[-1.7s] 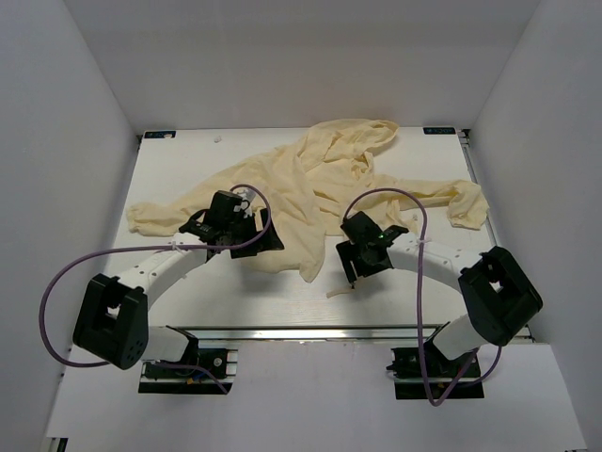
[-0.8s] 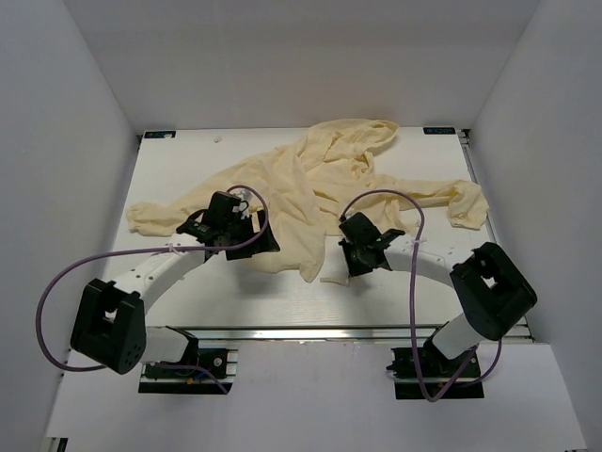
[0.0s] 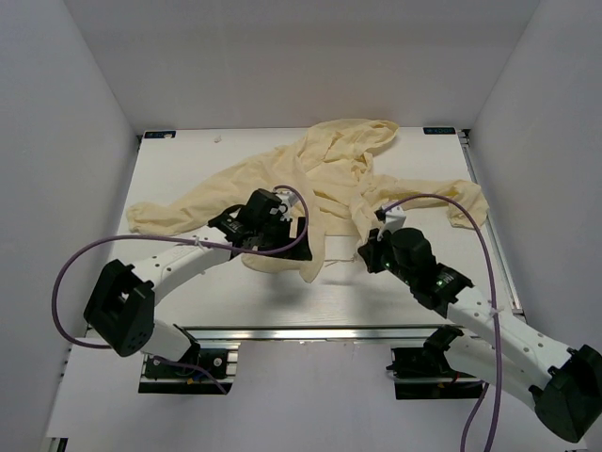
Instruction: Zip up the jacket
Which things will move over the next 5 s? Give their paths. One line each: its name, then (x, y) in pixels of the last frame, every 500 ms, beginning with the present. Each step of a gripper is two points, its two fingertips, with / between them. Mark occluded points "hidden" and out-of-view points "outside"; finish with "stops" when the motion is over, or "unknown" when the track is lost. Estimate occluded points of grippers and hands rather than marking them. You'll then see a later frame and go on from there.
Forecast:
robot's left gripper: (285, 254)/(311, 257) (314, 253)/(339, 257) (336, 276)/(361, 286) (284, 266)/(314, 274) (283, 257)/(311, 268) (287, 260)/(313, 272) (286, 267)/(310, 278) (290, 270)/(311, 279) (302, 271)/(313, 276) (317, 270)/(318, 271) (312, 265)/(312, 265)
robot's right gripper: (359, 249)/(359, 249) (356, 252)/(356, 252) (365, 235)/(365, 235) (375, 248)/(375, 248) (374, 256)/(374, 256) stops

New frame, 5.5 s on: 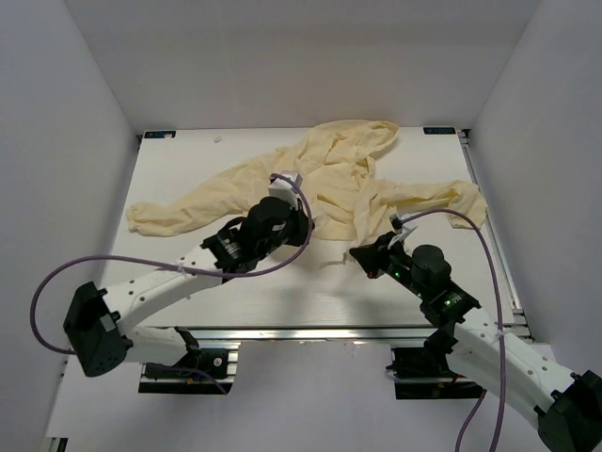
robot's left gripper: (313, 224)/(313, 224) (308, 232)/(308, 232) (315, 251)/(315, 251) (284, 294)/(313, 300) (284, 272)/(312, 286) (288, 277)/(313, 292) (290, 282)/(308, 292) (295, 289)/(299, 291) (305, 281)/(305, 281) (330, 225)/(330, 225) (337, 243)/(337, 243)
robot's right gripper: (351, 249)/(351, 249) (334, 238)/(334, 238) (346, 252)/(346, 252) (371, 262)/(371, 262) (374, 264)/(374, 264) (375, 263)/(375, 263) (377, 262)/(377, 262) (377, 262)/(377, 262) (378, 261)/(378, 261) (366, 256)/(366, 256) (347, 254)/(347, 254)

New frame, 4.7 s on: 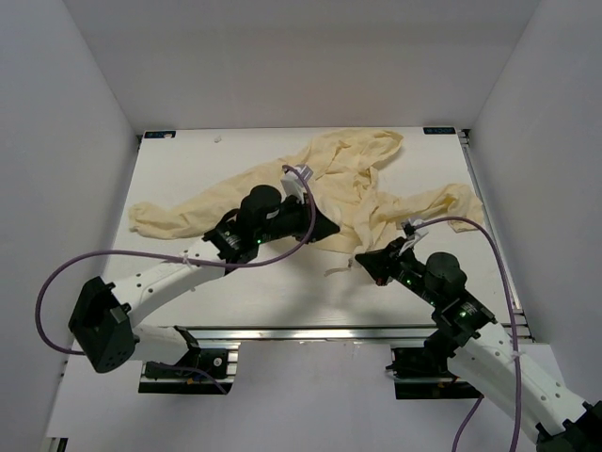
pale yellow jacket: (310, 196) (310, 200) (311, 203) (311, 204) (311, 205) (312, 207) (312, 209) (312, 211) (312, 214) (311, 213) (307, 217)
robot's left gripper: (339, 227)/(339, 227) (336, 246)/(336, 246) (335, 246)/(335, 246) (333, 248)/(333, 248) (334, 249)/(334, 249) (335, 250)/(335, 250) (335, 251)/(335, 251) (328, 251)/(328, 251) (316, 242)/(316, 242) (311, 232)/(311, 232) (295, 196)/(295, 196)
robot's right gripper: (356, 255)/(356, 255) (347, 252)/(347, 252) (343, 260)/(343, 260) (345, 254)/(345, 254) (345, 251)/(345, 251) (346, 249)/(346, 249) (346, 254)/(346, 254) (338, 263)/(338, 263) (329, 245)/(329, 245) (327, 218)/(327, 218) (326, 188)/(326, 188)

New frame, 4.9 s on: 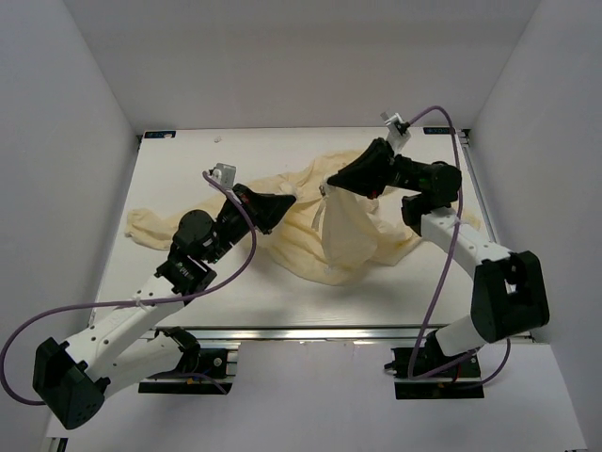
robot's left gripper: (295, 196)/(295, 196) (302, 202)/(302, 202) (296, 205)/(296, 205) (289, 204)/(289, 204) (296, 207)/(296, 207) (296, 212)/(296, 212) (296, 213)/(296, 213) (298, 214)/(298, 214) (299, 216)/(299, 216) (300, 219)/(300, 219) (300, 224)/(300, 224)
robot's right gripper: (328, 179)/(328, 179) (328, 196)/(328, 196) (315, 195)/(315, 195) (312, 202)/(312, 202) (308, 211)/(308, 211) (310, 212)/(310, 212) (310, 211)/(310, 211) (310, 211)/(310, 211) (310, 211)/(310, 211) (311, 208)/(311, 208) (307, 204)/(307, 204)

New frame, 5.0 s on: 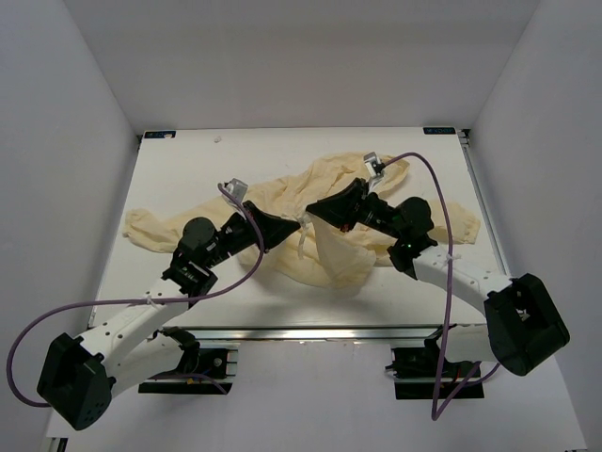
robot's left gripper: (299, 224)/(299, 224) (301, 233)/(301, 233) (300, 250)/(300, 250) (297, 256)/(297, 256) (293, 253)/(293, 253) (293, 253)/(293, 253) (293, 262)/(293, 262) (290, 265)/(290, 265) (275, 318)/(275, 318) (277, 311)/(277, 311) (266, 275)/(295, 273)
robot's right gripper: (308, 204)/(308, 204) (304, 206)/(304, 206) (308, 216)/(308, 216) (315, 248)/(329, 242) (300, 283)/(317, 267) (302, 268)/(302, 268) (302, 240)/(302, 240) (297, 214)/(297, 214) (336, 139)/(336, 139) (339, 147)/(339, 147) (351, 122)/(376, 121)

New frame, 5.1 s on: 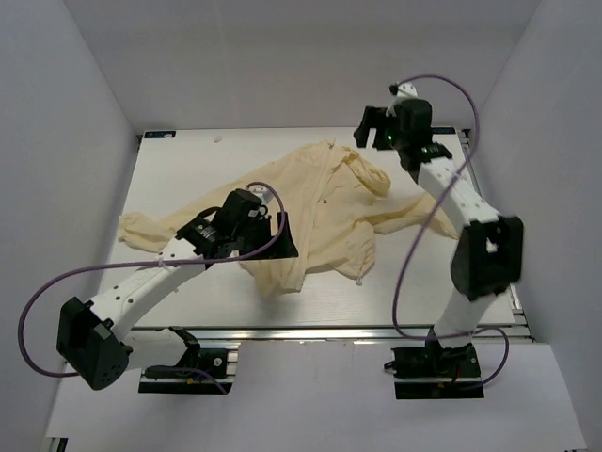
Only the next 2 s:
pale yellow jacket: (304, 217) (304, 217) (307, 222) (312, 235) (312, 235)
robot's left gripper: (268, 256)/(297, 254) (286, 201)/(314, 198) (294, 206)/(319, 204) (288, 203)/(314, 199) (247, 160)/(279, 152)
robot's right gripper: (355, 134)/(380, 134) (355, 253)/(379, 256) (371, 266)/(371, 266) (374, 287)/(399, 296) (389, 224)/(417, 233)

